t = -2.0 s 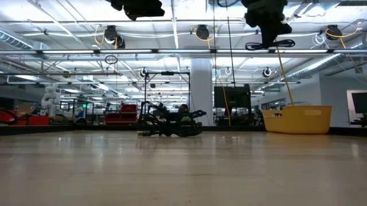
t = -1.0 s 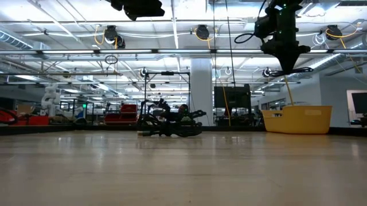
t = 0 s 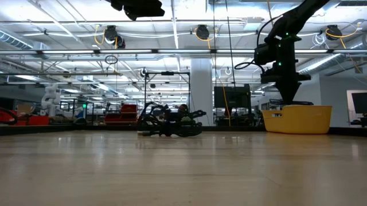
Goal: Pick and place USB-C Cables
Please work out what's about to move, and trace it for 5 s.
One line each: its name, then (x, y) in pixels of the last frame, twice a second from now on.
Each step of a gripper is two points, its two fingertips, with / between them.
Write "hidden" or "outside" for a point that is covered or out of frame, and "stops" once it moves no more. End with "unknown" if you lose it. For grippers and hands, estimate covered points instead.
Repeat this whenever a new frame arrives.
robot's left gripper: (165, 13)/(162, 7) (165, 13)/(162, 7) (165, 13)/(162, 7) (165, 13)/(162, 7) (165, 13)/(162, 7) (165, 13)/(162, 7) (165, 13)/(162, 7) outside outside outside outside
robot's right gripper: (287, 100)/(287, 100) (288, 111)/(288, 111) (289, 115)/(290, 115) (287, 113)/(292, 112) (279, 94)/(284, 94) (260, 62)/(263, 64) (255, 27)/(253, 33) (259, 10)/(255, 17) (261, 9)/(259, 12) stops

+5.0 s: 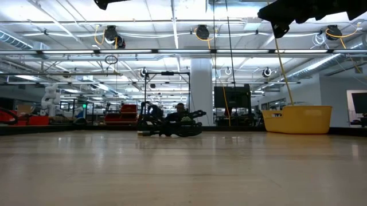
thick black bundled cable: (170, 129) (170, 129) (170, 129) (170, 129) (170, 129) (170, 129) (170, 129) (170, 128) (171, 127) (160, 103) (133, 47)
robot's left gripper: outside outside (142, 11)/(138, 4) (146, 38)/(142, 33) (156, 77)/(153, 75) (166, 103)/(164, 104) (158, 124)/(156, 125) (160, 130)/(158, 131) (159, 130)/(159, 131) (156, 114)/(156, 114) (148, 42)/(148, 41)
robot's right gripper: (261, 11)/(260, 12) (261, 10)/(260, 12) (262, 11)/(261, 13) (261, 11)/(260, 13) (262, 12)/(261, 13) (263, 16)/(262, 18) (263, 19)/(262, 21) (263, 18)/(262, 20) (263, 18)/(262, 20) (263, 19)/(262, 21) (262, 23)/(261, 24)

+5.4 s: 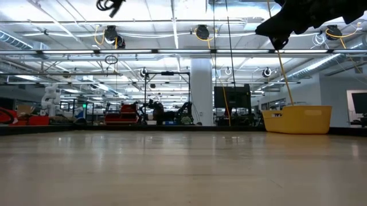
thick black bundled cable: (112, 1) hidden (96, 5) (113, 14) (131, 13) (163, 16) (200, 16) (216, 22) (217, 20) (217, 18) (218, 15)
robot's left gripper: (120, 4)/(120, 3) outside (104, 7)/(104, 5) (119, 24)/(118, 23) (132, 21)/(132, 20) (164, 29)/(164, 27) (209, 22)/(209, 21) (222, 33)/(222, 32) (223, 30)/(223, 29) (223, 30)/(223, 29) (223, 23)/(223, 21)
robot's right gripper: (260, 27)/(259, 29) (259, 27)/(258, 28) (258, 26)/(257, 28) (255, 17)/(254, 19) (244, 17)/(243, 18) (228, 16)/(227, 17) (225, 9)/(223, 13) outside/(223, 9) outside/(225, 2) outside/(225, 5) outside/(229, 3)

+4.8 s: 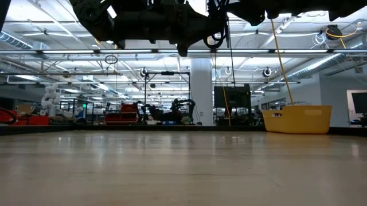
thick black bundled cable: (218, 17) (217, 13) (217, 13) (218, 10) (227, 5) (234, 10) (236, 38) (250, 58) (265, 77) (276, 92) (279, 95)
robot's left gripper: (223, 27)/(223, 26) (222, 24)/(223, 22) (222, 24)/(223, 22) (222, 20)/(222, 15) (196, 9)/outside outside (180, 3)/outside (180, 4)/outside (180, 3)/outside outside outside
robot's right gripper: outside/(229, 7) outside outside outside outside outside (231, 24)/(231, 24) (244, 68)/(244, 68) (261, 94)/(261, 94) (261, 86)/(261, 86) (270, 89)/(270, 89)

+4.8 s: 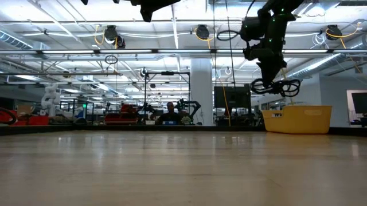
thick black bundled cable: (276, 88) (284, 105) (288, 111) (289, 113) (289, 115) hidden hidden hidden hidden hidden hidden
robot's right gripper: (264, 83)/(264, 83) (276, 100)/(276, 100) (281, 108)/(281, 108) (283, 110)/(283, 109) (283, 110)/(285, 109) (278, 104)/(282, 103) (254, 82)/(257, 83) (248, 55)/(249, 58) (246, 26)/(244, 28) (247, 14)/(247, 14) (245, 10)/(245, 10)

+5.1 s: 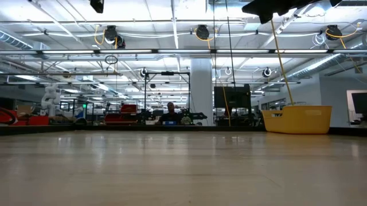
robot's left gripper: outside outside (100, 15)/(100, 15) (96, 27)/(96, 27) (94, 44)/(94, 44) (93, 54)/(93, 54) stops
robot's right gripper: (245, 9)/(245, 9) (251, 11)/(251, 11) (260, 25)/(260, 25) (261, 42)/(261, 42) (267, 53)/(267, 53) (269, 56)/(269, 56) (275, 53)/(275, 53) (282, 50)/(282, 50) (282, 52)/(282, 52) (285, 56)/(285, 56) (285, 57)/(285, 57)

